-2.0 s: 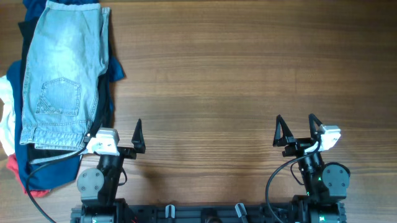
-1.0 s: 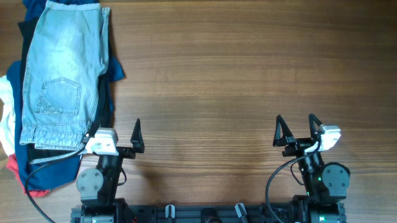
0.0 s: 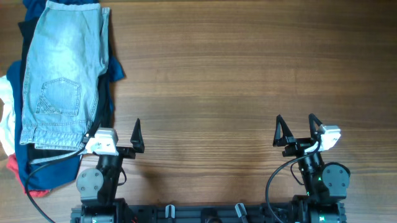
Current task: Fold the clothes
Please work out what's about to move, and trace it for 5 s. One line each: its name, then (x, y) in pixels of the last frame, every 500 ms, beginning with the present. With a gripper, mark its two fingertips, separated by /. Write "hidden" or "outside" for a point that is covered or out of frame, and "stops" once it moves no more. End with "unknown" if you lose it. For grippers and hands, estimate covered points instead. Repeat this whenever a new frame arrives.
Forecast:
light blue denim shorts: (64, 77) (64, 77) (64, 77) (64, 77) (64, 77) (64, 77) (64, 77) (64, 77) (64, 77) (73, 67) (89, 51)
robot's left gripper: (104, 117)/(137, 119) (104, 117)/(137, 119) (104, 117)/(137, 119) (104, 117)/(137, 119) (99, 114)/(134, 116) (97, 98)/(131, 95) (102, 92)/(130, 85) (71, 127)/(89, 108) (75, 154)/(84, 135) (78, 137)/(82, 129) (87, 95)/(87, 95)
robot's right gripper: (279, 117)/(308, 115) (279, 117)/(308, 115) (279, 117)/(308, 115) (279, 117)/(308, 115) (279, 114)/(308, 110) (264, 86)/(291, 76) (250, 61)/(266, 57) (242, 72)/(258, 68) (233, 75)/(251, 70) (235, 75)/(250, 70) (236, 72)/(251, 67)

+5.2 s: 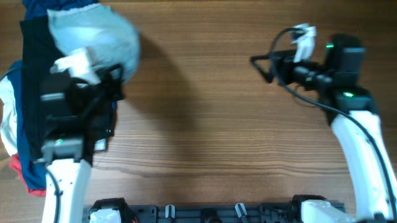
light blue denim shorts: (96, 45) (178, 55) (210, 65) (215, 68) (215, 68) (222, 64) (257, 57) (282, 93) (236, 91) (228, 94) (228, 94)
robot's left gripper: (125, 63)/(125, 63) (230, 78)/(233, 80) (167, 66)/(192, 66) (137, 79)/(162, 71) (138, 83)/(163, 76) (135, 84)/(161, 76) (132, 81)/(159, 74) (134, 74)/(161, 72) (104, 73)/(130, 65) (121, 73)/(147, 68) (152, 81)/(175, 77)
robot's right gripper: (256, 57)/(272, 52) (312, 50)/(331, 52) (298, 62)/(318, 59) (249, 55)/(271, 52) (251, 47)/(269, 46) (261, 46)/(262, 46) (311, 21)/(311, 21) (289, 25)/(289, 25) (201, 57)/(201, 57) (196, 67)/(219, 59) (243, 42)/(270, 39)

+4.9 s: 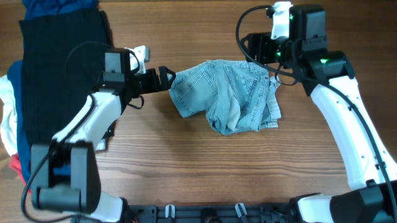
light blue denim shorts: (228, 94) (228, 94) (228, 94) (228, 94) (228, 95) (229, 100) (232, 115) (235, 131) (228, 109) (224, 94) (223, 94)
robot's left gripper: (152, 79)/(175, 75) (156, 77)/(178, 75) (169, 79)/(170, 79) (168, 79)/(169, 79) (168, 79)/(169, 79) (167, 77)/(167, 77) (129, 26)/(129, 26) (90, 71)/(90, 71) (137, 30)/(137, 30) (162, 17)/(163, 17) (125, 25)/(152, 20)
robot's right gripper: (242, 41)/(269, 39) (240, 44)/(266, 41) (248, 36)/(274, 34) (248, 52)/(266, 53) (247, 62)/(264, 64) (256, 60)/(257, 60) outside (372, 83)/(373, 82) (310, 26)/(311, 26) (272, 17)/(273, 17) (271, 24)/(296, 29)

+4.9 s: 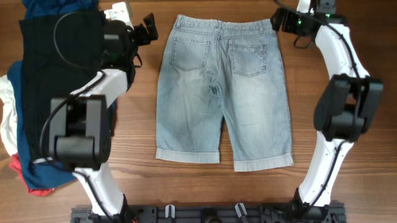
light blue denim shorts: (223, 94) (223, 94) (223, 94) (225, 93) (230, 91) (245, 85) (245, 85) (245, 86) (248, 88) (256, 90) (261, 92)
robot's left gripper: (126, 21)/(153, 16) (130, 67)/(159, 60) (148, 79)/(176, 74) (150, 76)/(178, 71) (150, 76)/(178, 71) (149, 73)/(177, 68) (119, 73)/(146, 63) (116, 73)/(142, 63) (116, 73)/(142, 63) (115, 73)/(142, 63) (119, 66)/(146, 57)
robot's right gripper: (271, 21)/(296, 25) (241, 70)/(265, 73) (236, 101)/(260, 106) (242, 100)/(267, 107) (264, 85)/(287, 95) (294, 48)/(318, 60) (226, 98)/(253, 101) (227, 142)/(231, 142) (237, 146)/(237, 146) (273, 135)/(273, 135) (280, 127)/(306, 144)

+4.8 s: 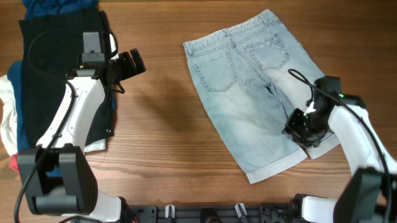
light blue denim shorts: (261, 92) (261, 92) (261, 92) (244, 98) (226, 104) (216, 109) (212, 113) (210, 114) (210, 113) (212, 112) (219, 109)
robot's left gripper: (115, 71)/(142, 61) (150, 48)/(176, 46) (190, 49)/(202, 53) (194, 54)/(195, 55) (154, 78)/(157, 78) (140, 131)/(145, 129) (122, 127)/(139, 124) (110, 90)/(136, 82) (113, 76)/(137, 68) (124, 70)/(148, 64) (126, 61)/(150, 56)
robot's right gripper: (283, 132)/(293, 140) (283, 117)/(309, 131) (283, 114)/(308, 126) (283, 111)/(308, 123) (284, 99)/(308, 110) (278, 78)/(301, 88) (284, 69)/(307, 76) (282, 79)/(284, 79) (280, 84)/(282, 85) (290, 58)/(292, 58) (284, 38)/(308, 46)

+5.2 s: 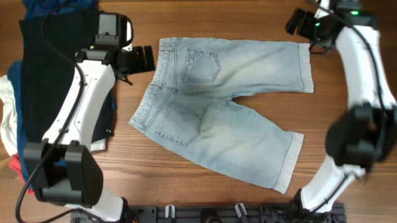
light blue denim shorts: (222, 108) (222, 108) (222, 108) (222, 108) (232, 108) (244, 108) stops
robot's left gripper: (122, 65)/(152, 60) (120, 96)/(152, 87) (115, 88)/(147, 79) (118, 88)/(149, 79) (119, 89)/(150, 80) (119, 89)/(150, 80) (114, 99)/(144, 83) (128, 143)/(142, 119) (158, 142)/(171, 122) (158, 142)/(170, 126) (159, 140)/(167, 129)
robot's right gripper: (286, 25)/(312, 37) (267, 81)/(299, 92) (246, 130)/(272, 142) (251, 133)/(272, 147) (285, 122)/(301, 142) (298, 102)/(318, 123) (304, 116)/(328, 140) (304, 111)/(329, 134) (301, 110)/(325, 132) stops

